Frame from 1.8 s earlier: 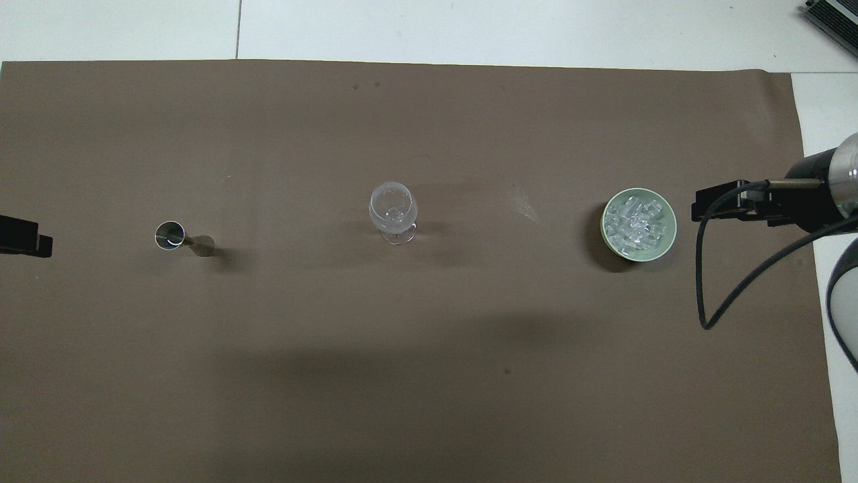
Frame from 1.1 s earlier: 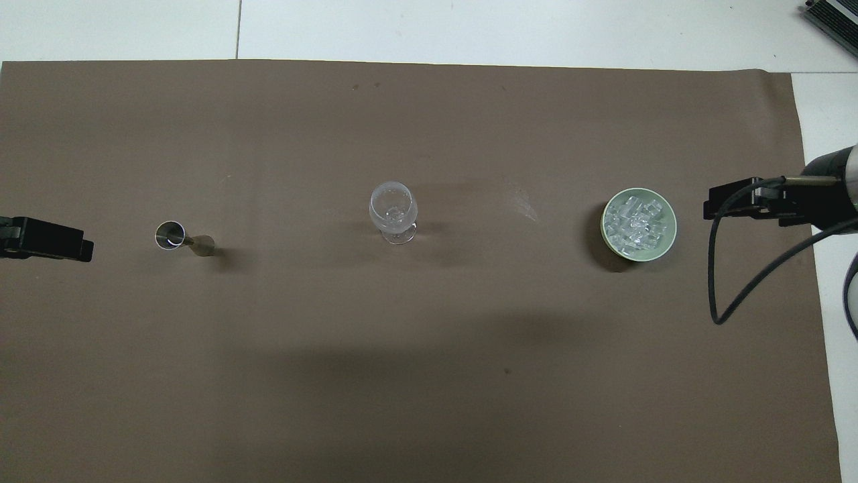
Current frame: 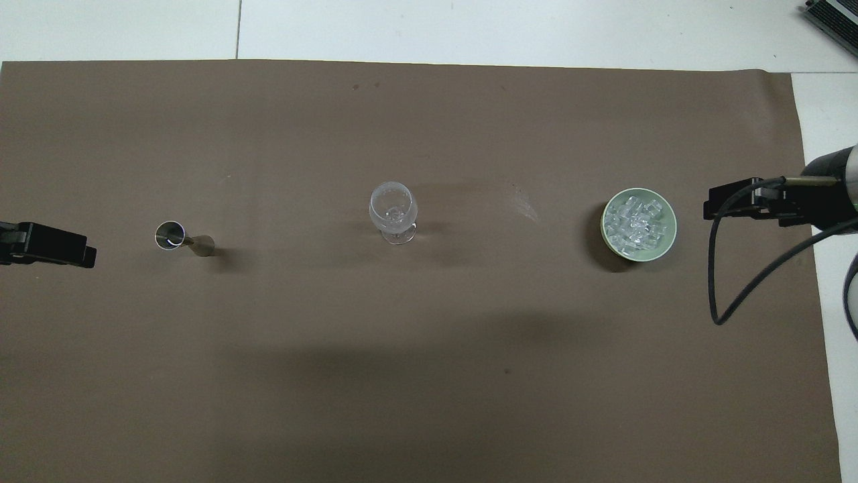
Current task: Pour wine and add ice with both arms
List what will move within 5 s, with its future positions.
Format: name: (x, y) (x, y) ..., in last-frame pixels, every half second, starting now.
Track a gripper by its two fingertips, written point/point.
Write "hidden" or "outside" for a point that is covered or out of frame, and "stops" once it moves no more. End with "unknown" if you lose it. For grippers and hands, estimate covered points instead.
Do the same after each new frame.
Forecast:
robot's left gripper: (86, 252)/(9, 251) (90, 247)/(15, 257) (110, 236)/(45, 272) (140, 225)/(93, 279) (140, 192)/(117, 257) (129, 190)/(121, 252) (131, 194)/(126, 250) (147, 201)/(144, 253) (164, 207)/(161, 256) (174, 213)/(172, 261) (181, 218)/(179, 267)

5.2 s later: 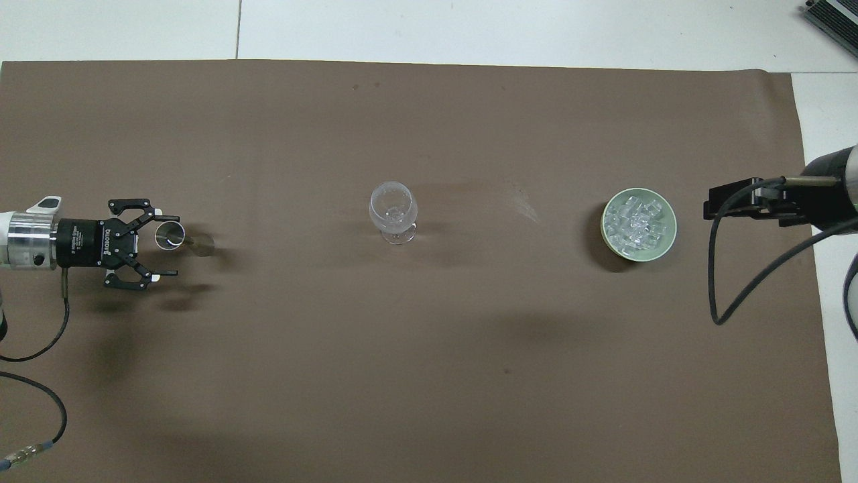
metal jigger: (184, 239) (184, 239) (184, 239) (184, 239) (184, 239) (184, 239) (185, 240) (185, 240) (180, 233) (183, 207) (225, 191)
robot's left gripper: (182, 220)/(180, 268) (182, 215)/(183, 263) (187, 219)/(188, 258) (192, 224)/(193, 254) (193, 224)/(194, 248) (194, 225)/(195, 246) (194, 228)/(195, 242) (194, 228)/(195, 242) (190, 223)/(191, 237) (193, 197)/(194, 211) (233, 182)/(234, 197)

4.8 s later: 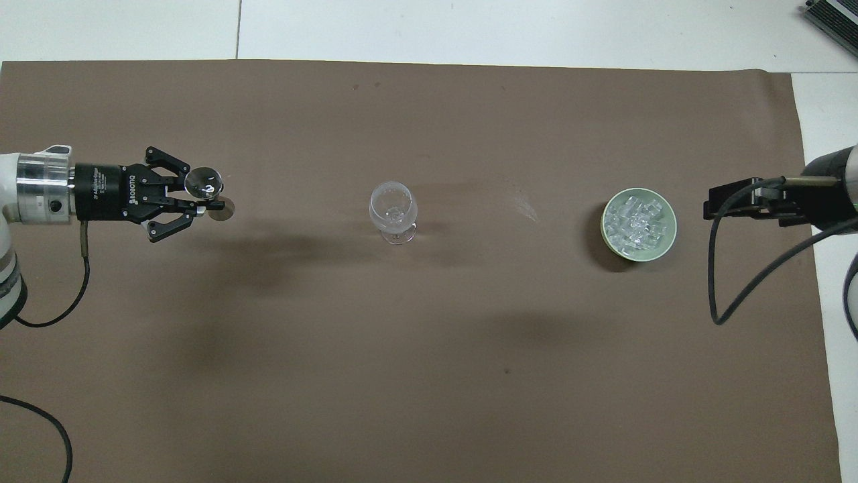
metal jigger: (209, 193) (251, 188) (265, 189) (292, 189) (330, 196) (345, 196) (347, 188) (353, 185) (356, 185) (362, 188) (366, 189)
robot's left gripper: (220, 183)/(221, 198) (263, 179)/(265, 194) (280, 178)/(282, 194) (325, 184)/(327, 200) (341, 188)/(343, 204) (348, 186)/(349, 202) (349, 176)/(351, 192) (354, 171)/(355, 188) (355, 168)/(355, 185) stops

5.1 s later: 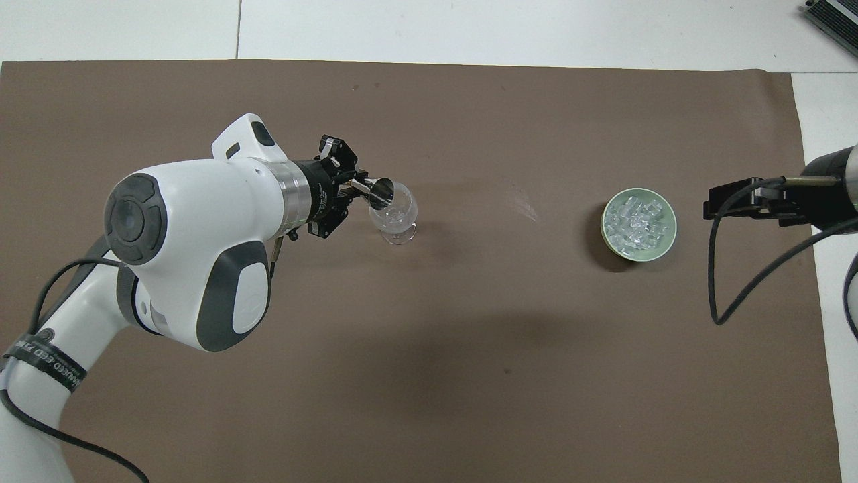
metal jigger: (366, 188) (370, 190) (367, 188) (368, 188) (366, 182) (366, 182) (365, 177) stops
robot's left gripper: (361, 168)/(358, 183) (363, 170)/(360, 185) (360, 167)/(356, 182) (362, 167)/(356, 181) (365, 167)/(359, 180) (363, 160)/(356, 173) (363, 160)/(355, 172) (363, 159)/(354, 170) (370, 158)/(360, 169) (366, 154)/(356, 165) (365, 154)/(355, 165)

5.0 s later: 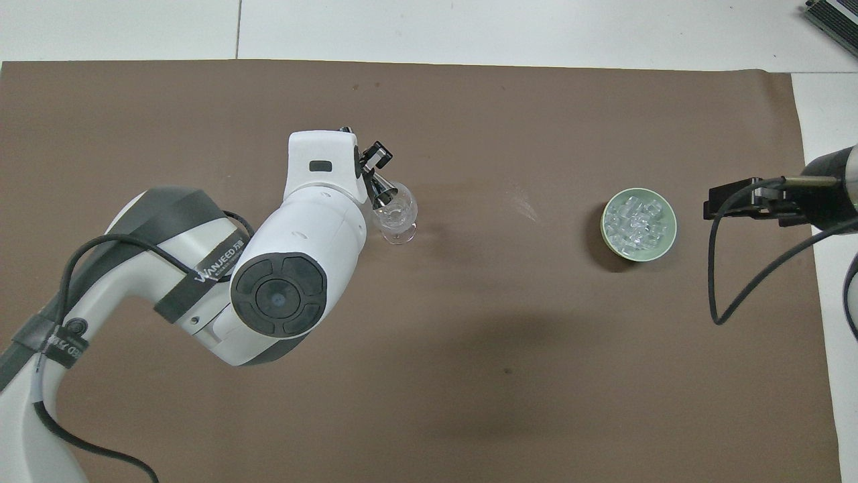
metal jigger: (367, 170) (367, 170) (366, 170) (360, 178) (320, 184) (265, 189) (218, 193) (178, 212) (175, 223) (184, 231) (185, 236)
robot's left gripper: (365, 154)/(355, 165) (365, 154)/(355, 164) (364, 152)/(354, 162) (359, 168)/(353, 181) (327, 168)/(326, 183) (248, 183)/(248, 198) (221, 187)/(223, 199) (188, 203)/(190, 215) (185, 212)/(186, 224) (192, 221)/(194, 233) (193, 226)/(195, 237)
robot's right gripper: (781, 217)/(709, 210) (781, 217)/(709, 210) (781, 217)/(709, 210) (781, 217)/(709, 210) (781, 217)/(709, 210) (781, 217)/(709, 210) (781, 217)/(709, 210) (781, 217)/(709, 210) (781, 217)/(709, 210) (772, 193)/(701, 187) (712, 194)/(655, 193)

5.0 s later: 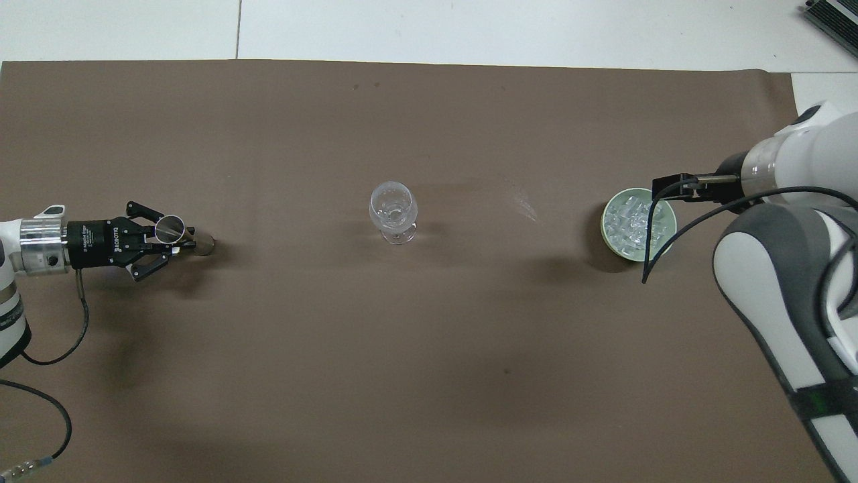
clear ice cube: (637, 221) (637, 221) (637, 221) (637, 221) (637, 221) (637, 221) (640, 221) (642, 215) (647, 188) (579, 185) (536, 190)
robot's left gripper: (193, 226)/(195, 237) (187, 213)/(191, 250) (169, 214)/(170, 262) (116, 192)/(107, 243) (88, 168)/(61, 212) (72, 165)/(26, 194) (81, 192)/(17, 209) (97, 215)/(24, 224) (78, 254)/outside (85, 254)/(4, 255) (75, 247)/outside
robot's right gripper: (714, 195)/(657, 193) (690, 197)/(638, 196) (680, 209)/(631, 208) (654, 216)/(612, 217) (653, 220)/(616, 221) (643, 221)/(631, 221) (657, 212)/(644, 213) (688, 193)/(673, 193) (691, 186)/(673, 185) (603, 201)/(584, 200) (495, 211)/(477, 210)

